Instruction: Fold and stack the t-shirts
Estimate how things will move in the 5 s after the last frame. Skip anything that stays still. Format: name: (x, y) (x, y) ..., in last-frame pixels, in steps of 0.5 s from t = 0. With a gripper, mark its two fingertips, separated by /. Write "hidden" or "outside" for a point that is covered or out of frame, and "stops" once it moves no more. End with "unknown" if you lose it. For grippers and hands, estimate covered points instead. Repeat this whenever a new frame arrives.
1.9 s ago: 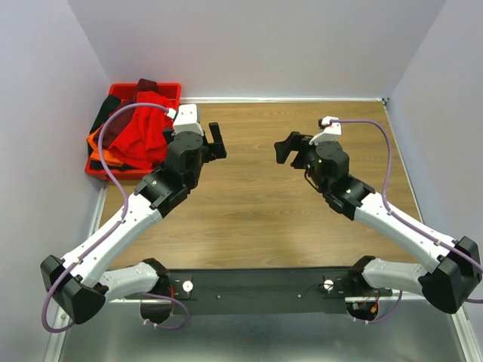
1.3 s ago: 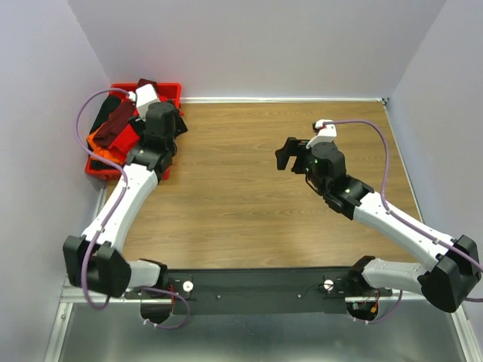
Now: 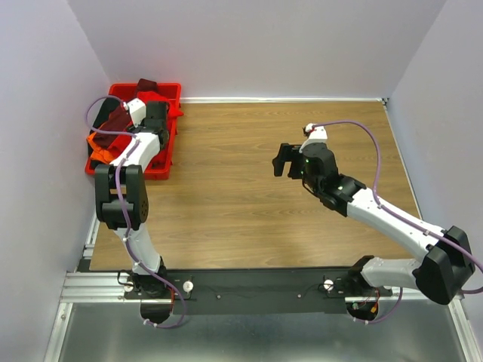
red t-shirt: (148, 131) (148, 131) (152, 131) (188, 134) (233, 139) (248, 145) (261, 153) (266, 157) stops
robot's left gripper: (141, 146)/(152, 138) (148, 144)/(148, 144) (148, 120)/(148, 120) (182, 62)/(182, 62) (272, 83)/(272, 83) (310, 103)/(310, 103) (312, 99)/(322, 102) (230, 137)/(235, 136) (212, 173)/(218, 171) (206, 178)/(214, 175) (211, 171)/(211, 171)
robot's right gripper: (274, 160)/(298, 159) (274, 161)/(298, 161) (274, 161)/(298, 160) (273, 155)/(297, 154) (287, 145)/(312, 146) (294, 154)/(320, 157) (291, 160)/(316, 163) (294, 160)/(318, 164) (292, 166)/(316, 169) (307, 169)/(330, 175) (324, 175)/(346, 185)

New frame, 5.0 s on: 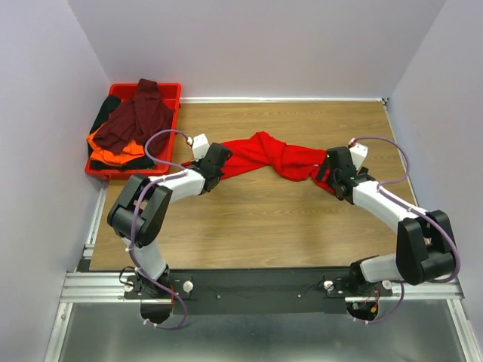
red t-shirt: (267, 158) (268, 157) (268, 157) (247, 148) (257, 134) (271, 127) (257, 64) (264, 109) (264, 149) stops
robot's left gripper: (211, 171)/(211, 171) (215, 162)/(215, 162) (213, 156)/(213, 156) (188, 121)/(188, 121) (173, 104)/(173, 104) (182, 65)/(182, 65) outside (189, 109)/(189, 109) (188, 169)/(197, 161) (189, 192)/(198, 185) (192, 200)/(200, 193)
robot's right gripper: (324, 175)/(346, 185) (321, 180)/(341, 190) (325, 178)/(325, 178) (341, 115)/(341, 115) (379, 84)/(379, 84) (361, 38)/(361, 38) outside (345, 117)/(345, 117) (328, 170)/(343, 181) stops

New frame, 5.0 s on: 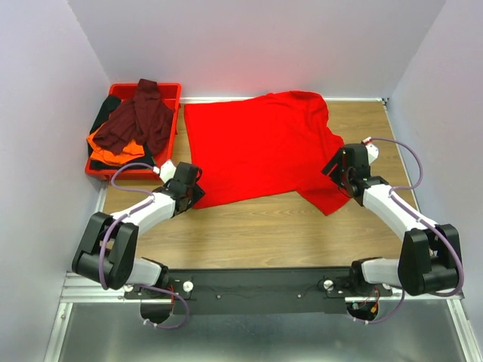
robot's left gripper: (192, 200)/(200, 193) (195, 203)/(199, 199) (181, 196)/(181, 196) (178, 190)/(178, 190) (179, 189)/(179, 189) (180, 190)/(180, 190) (180, 189)/(180, 189) (181, 188)/(181, 188) (183, 187)/(183, 187) (183, 186)/(183, 186) (181, 192)/(181, 192)
robot's right gripper: (326, 168)/(341, 179) (326, 169)/(341, 179) (329, 174)/(344, 185) (314, 195)/(327, 203) (305, 212)/(307, 213) (292, 226)/(292, 226) (312, 198)/(326, 205) (326, 217)/(338, 227) (329, 224)/(337, 232) (334, 215)/(334, 215) (339, 202)/(339, 202)

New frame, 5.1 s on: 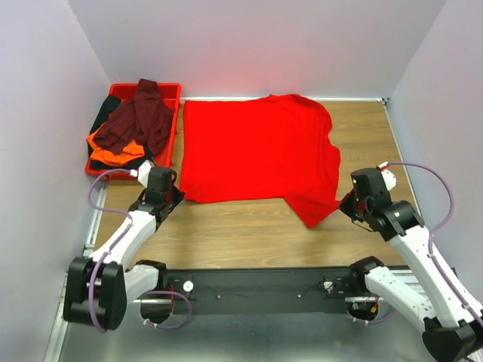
red t-shirt: (263, 152) (262, 155) (262, 149) (260, 142) (259, 141) stops
robot's left gripper: (180, 192)/(180, 192) (176, 193)/(176, 193) (184, 162)/(184, 162) (183, 153)/(183, 153) (179, 149)/(179, 149) (177, 148)/(177, 148) (177, 147)/(177, 147) (178, 143)/(184, 137) (177, 155)/(184, 148) (180, 165)/(188, 158) (180, 164)/(188, 157)
robot's right gripper: (341, 204)/(341, 204) (344, 201)/(344, 201) (311, 150)/(311, 150) (311, 129)/(311, 129) (322, 120)/(322, 120) (331, 118)/(331, 118) (328, 114)/(328, 114) (319, 107)/(328, 112) (314, 131)/(322, 136) (309, 147)/(315, 150) (310, 150)/(316, 153)

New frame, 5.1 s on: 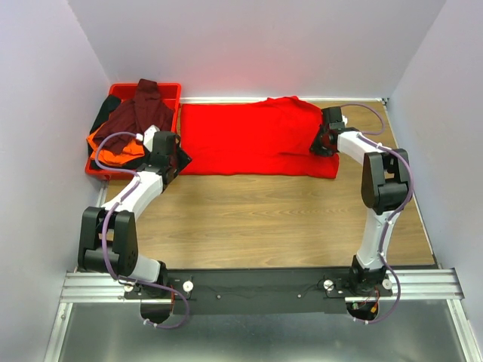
red t-shirt: (258, 139) (258, 139) (258, 139) (258, 139) (258, 139) (258, 139) (258, 139) (258, 139) (258, 138) (260, 142) (264, 155)
robot's left gripper: (180, 164)/(187, 157) (180, 164)/(187, 157) (181, 166)/(188, 160) (179, 168)/(188, 161) (178, 178)/(185, 171) (180, 178)/(185, 173) (180, 177)/(187, 170) (180, 177)/(187, 170) (183, 171)/(186, 168) (182, 164)/(182, 164) (182, 187)/(182, 187)
robot's right gripper: (311, 151)/(314, 153) (305, 135)/(305, 135) (284, 127)/(284, 127) (280, 126)/(294, 130) (312, 155)/(325, 161) (323, 166)/(336, 174) (327, 167)/(340, 177) (325, 169)/(335, 177) (328, 173)/(330, 174) (336, 170)/(336, 170) (351, 183)/(351, 183)

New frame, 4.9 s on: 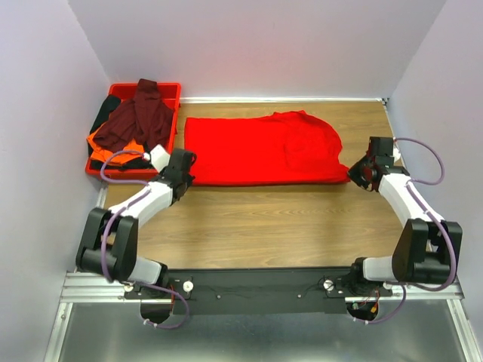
red t-shirt: (264, 150) (264, 171) (263, 179) stops
robot's left gripper: (183, 180)/(183, 180) (180, 201)/(180, 201) (175, 185)/(183, 178) (190, 166)/(197, 163) (205, 175)/(210, 173) (208, 181)/(213, 179) (208, 182)/(213, 180) (208, 182)/(212, 179) (208, 182)/(212, 180) (207, 185)/(211, 183) (205, 189)/(210, 187)
robot's right gripper: (350, 176)/(350, 176) (352, 198)/(355, 202) (337, 175)/(351, 189) (307, 127)/(317, 129) (292, 137)/(302, 135) (301, 133)/(304, 133) (306, 132)/(306, 132) (316, 135)/(316, 135) (318, 143)/(318, 143) (313, 117)/(319, 118) (299, 129)/(305, 130)

